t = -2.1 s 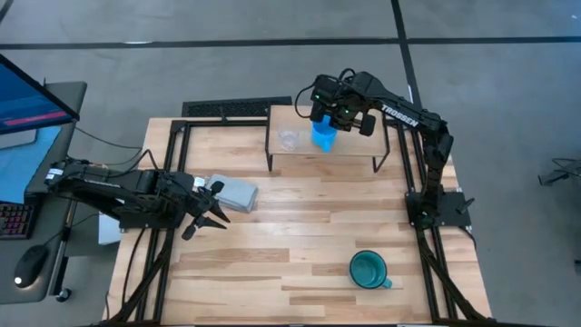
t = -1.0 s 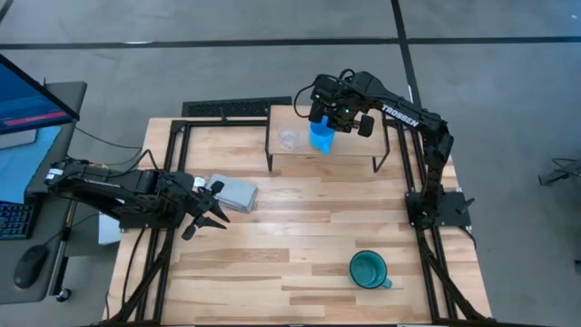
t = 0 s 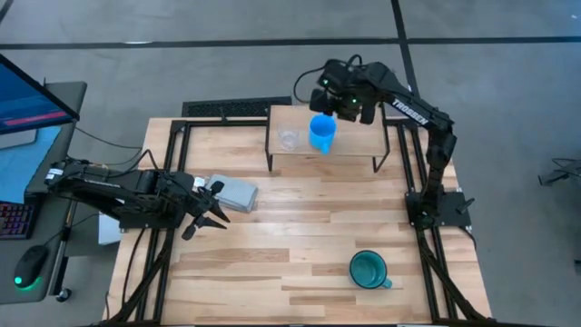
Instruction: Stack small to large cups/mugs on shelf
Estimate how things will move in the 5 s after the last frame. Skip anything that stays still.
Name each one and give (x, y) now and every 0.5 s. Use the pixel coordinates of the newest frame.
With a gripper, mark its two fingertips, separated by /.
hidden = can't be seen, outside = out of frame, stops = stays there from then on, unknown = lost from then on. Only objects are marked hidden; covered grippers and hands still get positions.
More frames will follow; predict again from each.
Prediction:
robot's left gripper: (230, 223)/(227, 228) (230, 223)/(227, 228) (240, 201)/(239, 206) (241, 194)/(241, 200) stops
robot's right gripper: (327, 115)/(337, 118) (327, 108)/(336, 104) (344, 137)/(348, 126) (369, 170)/(371, 160) (381, 227)/(378, 216) (373, 245)/(367, 237) (361, 257)/(355, 250) (357, 261)/(351, 254) stops

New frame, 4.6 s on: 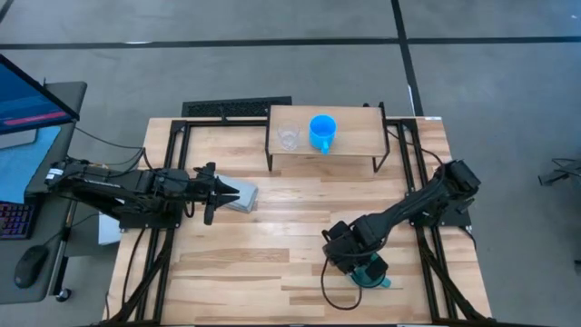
large teal mug: (368, 270) (363, 261) (358, 252) (357, 226) (360, 188) (362, 150) (370, 124) (369, 106) (365, 98) (369, 105) (370, 115)
robot's right gripper: (356, 260)/(352, 257) (355, 257)/(354, 256) (348, 241)/(348, 240) (352, 215)/(352, 213) (356, 166)/(357, 165) (365, 132)/(366, 131) (377, 114)/(378, 112) (381, 92)/(382, 91) (382, 78)/(383, 77) (375, 96)/(375, 94) (380, 110)/(381, 109)

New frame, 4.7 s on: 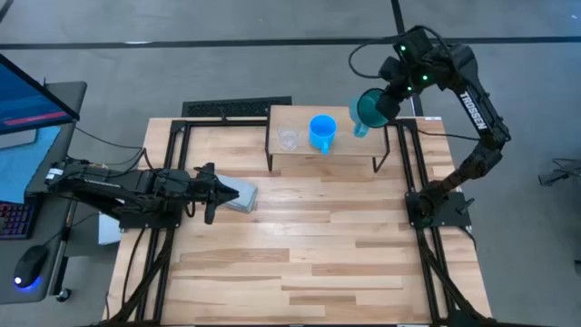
large teal mug: (370, 110) (370, 119) (369, 128) (369, 131) (368, 130) (367, 129) (366, 129) (365, 128) (365, 127) (362, 129) (359, 128)
robot's right gripper: (380, 98)/(381, 96) (377, 117)/(378, 116) (374, 119)/(374, 117) (372, 117)/(372, 115) (371, 117)/(372, 116) (370, 117)/(370, 116) (369, 116)/(369, 114) (366, 116)/(367, 115) (367, 116)/(367, 115) (364, 117)/(365, 116) (362, 118)/(363, 116)

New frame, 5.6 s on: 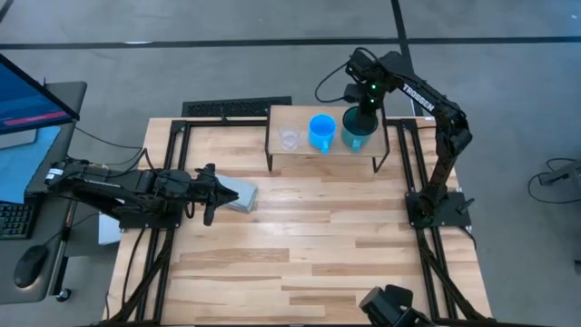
robot's left gripper: (239, 195)/(239, 198) (239, 195)/(239, 198) (239, 195)/(239, 198) (239, 195)/(239, 198) (239, 195)/(239, 198) (239, 195)/(239, 198) (240, 193)/(240, 195) (241, 189)/(241, 192) (237, 184)/(237, 187) (233, 182)/(233, 185) (234, 179)/(234, 182)
robot's right gripper: (362, 119)/(363, 114) (360, 121)/(361, 117) (360, 122)/(361, 118) (358, 122)/(359, 117) (358, 126)/(360, 113) (350, 104)/(354, 89) (340, 110)/(345, 94) (334, 133)/(334, 121) (360, 135)/(360, 134) (355, 166)/(355, 166) (357, 179)/(357, 179)

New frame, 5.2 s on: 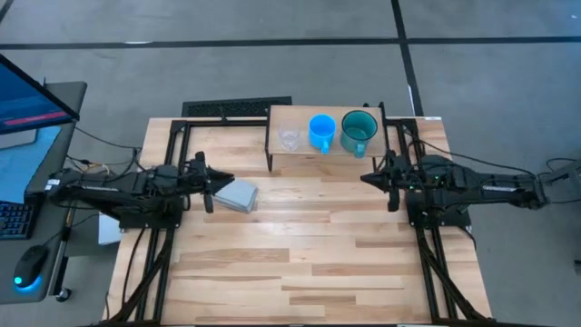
robot's left gripper: (235, 176)/(236, 179) (230, 162)/(230, 164) (229, 162)/(230, 164) (228, 159)/(229, 161) (228, 161)/(229, 162) (226, 158)/(227, 160) (223, 162)/(224, 164) stops

